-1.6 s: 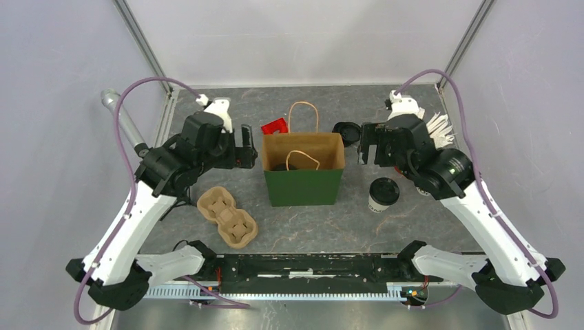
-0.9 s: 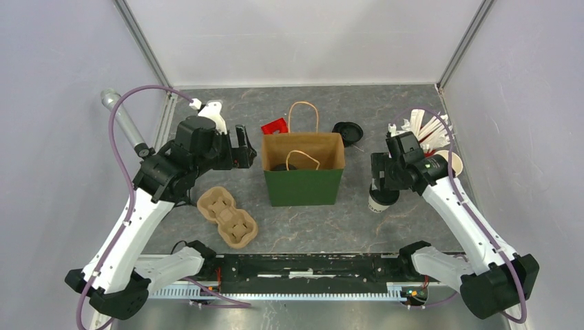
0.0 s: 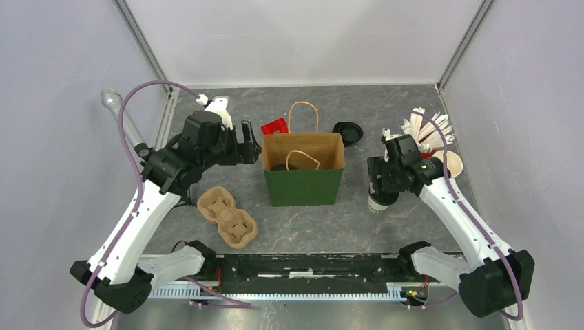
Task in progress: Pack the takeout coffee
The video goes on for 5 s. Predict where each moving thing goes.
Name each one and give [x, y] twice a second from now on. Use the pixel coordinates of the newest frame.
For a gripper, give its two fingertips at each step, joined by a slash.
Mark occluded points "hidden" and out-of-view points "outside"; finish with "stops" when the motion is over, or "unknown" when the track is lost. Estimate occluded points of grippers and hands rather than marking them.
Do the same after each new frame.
green paper bag: [303, 169] [303, 169] [303, 169] [303, 169] [303, 169] [303, 169] [303, 169] [303, 173] [302, 181] [301, 184] [305, 180]
white coffee cup with black lid: [383, 194] [383, 194] [382, 185] [374, 125] [350, 122] [322, 135] [312, 146] [304, 164] [297, 182] stops
black-lidded coffee cup: [285, 175] [285, 175] [285, 175] [285, 175] [285, 175] [285, 175] [285, 175] [283, 178] [281, 183] [280, 186] hidden
robot's left gripper: [232, 150]/[259, 149] [232, 149]/[259, 149] [237, 147]/[261, 146] [250, 151]/[268, 149] [263, 150]/[271, 150] [263, 149]/[273, 149] [258, 150]/[271, 150] [261, 154]/[272, 154] [256, 166]/[267, 167] [258, 186]/[267, 186] [271, 175]/[271, 175]
robot's right gripper: [372, 189]/[397, 187] [372, 190]/[396, 188] [374, 185]/[397, 183] [375, 116]/[401, 113] [353, 125]/[374, 116] [327, 140]/[343, 123] [320, 151]/[334, 131] [306, 171]/[317, 146] [298, 193]/[307, 167] [294, 203]/[303, 177] [302, 195]/[312, 169]

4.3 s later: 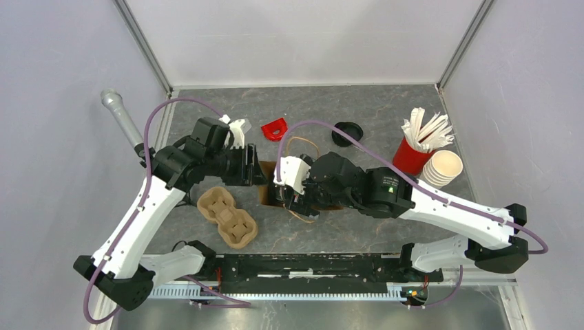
green paper bag: [300, 185] [303, 182] [307, 177] [311, 174] [312, 170] [306, 173] [301, 179] stops
black-lidded coffee cup: [280, 186] hidden hidden hidden hidden hidden hidden hidden [281, 174] stops
robot's left gripper: [254, 182]/[267, 182] [267, 180]/[267, 180] [276, 168]/[276, 168] [278, 167]/[278, 167] [281, 161]/[281, 161] [264, 169]/[276, 172] [260, 183]/[272, 184] [263, 190]/[265, 191] [264, 195]/[264, 195] stops
robot's right gripper: [296, 203]/[304, 176] [298, 199]/[307, 172] [310, 188]/[321, 162] [316, 185]/[326, 161] [314, 182]/[322, 157] [312, 190]/[319, 165] [311, 204]/[315, 178] [304, 204]/[308, 178] [297, 199]/[301, 173] [302, 197]/[305, 172] [293, 195]/[296, 169]

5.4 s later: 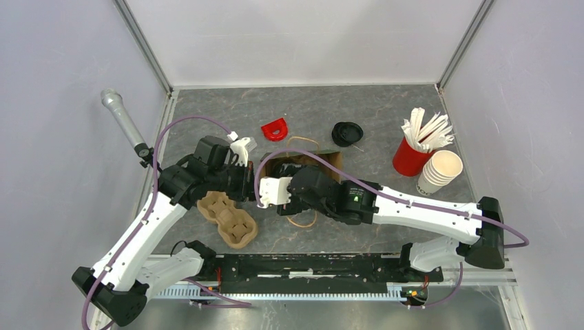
green paper bag: [300, 178] [300, 177] [297, 175] [292, 174] [292, 177] [293, 179] [294, 179] [294, 177] [293, 175] [292, 172] [289, 172]
robot's left gripper: [264, 198]/[264, 198] [265, 199]/[265, 199] [265, 200]/[265, 200] [261, 198]/[261, 198] [259, 200]/[259, 200] [252, 189]/[263, 191] [248, 193]/[262, 193] [245, 201]/[261, 199] [248, 198]/[265, 196] [246, 195]/[262, 192] [254, 191]/[256, 191]
robot's right gripper: [293, 193]/[296, 168] [288, 193]/[292, 168] [283, 192]/[288, 167] [299, 188]/[304, 163] [308, 189]/[310, 164] [306, 193]/[305, 168] [304, 194]/[303, 170] [303, 196]/[303, 172] [302, 194]/[302, 170] [298, 187]/[300, 163] [296, 186]/[299, 162]

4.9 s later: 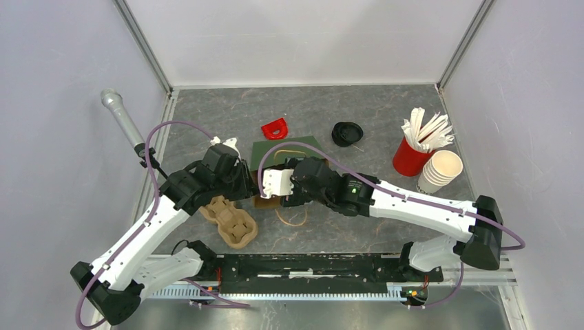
robot's left gripper: [253, 192]/[257, 191] [256, 189]/[256, 189] [261, 191]/[261, 191] [263, 193]/[263, 193] [265, 192]/[265, 192] [264, 193]/[264, 193] stops
robot's right gripper: [296, 186]/[299, 162] [302, 186]/[302, 162] [307, 181]/[299, 160] [305, 173]/[295, 154] [301, 174]/[289, 156] stops

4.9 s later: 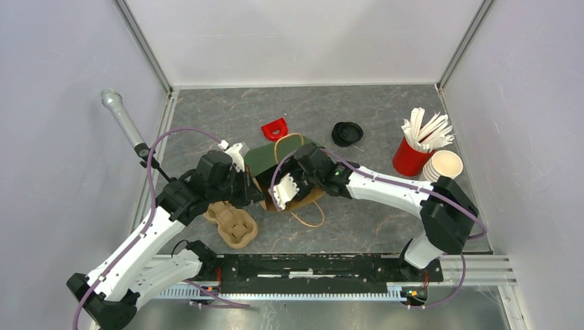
robot's right gripper: [301, 174]/[290, 156] [300, 173]/[289, 156] [299, 173]/[289, 155] [303, 174]/[293, 156] [306, 179]/[294, 159] [307, 178]/[295, 158] [308, 174]/[298, 154] [304, 172]/[301, 165] [299, 170]/[299, 169] [298, 164]/[297, 164] [297, 161]/[296, 161]

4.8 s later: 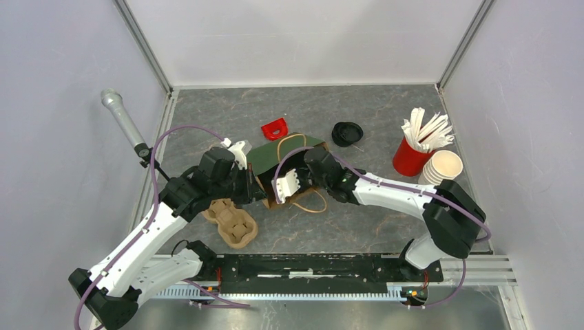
green paper bag: [287, 170] [287, 170] [288, 170] [290, 169] [295, 168] [297, 167] [297, 166] [295, 165] [288, 159] [282, 155] [280, 154]
white coffee cup with black lid: hidden hidden hidden hidden [303, 164] [304, 163] [303, 163] [302, 162] [295, 156] [291, 152] [290, 152]
black-lidded coffee cup: hidden hidden hidden hidden [277, 175] [277, 174] [277, 173] [275, 173] [270, 169] stops
robot's left gripper: [267, 196]/[267, 196] [267, 196]/[267, 196] [267, 196]/[267, 196] [270, 193]/[270, 193] [273, 190]/[273, 190] [276, 187]/[276, 187] [272, 183]/[272, 183] [266, 178]/[266, 178] [260, 172]/[260, 172] stops
robot's right gripper: [297, 162]/[297, 162] [296, 160]/[296, 160] [298, 159]/[298, 159] [305, 157]/[305, 156] [312, 153]/[312, 152] [318, 141]/[319, 139] [328, 126]/[330, 123] [334, 118]/[338, 115] [332, 109]/[342, 103] [312, 128]/[324, 119] [312, 135]/[319, 130]

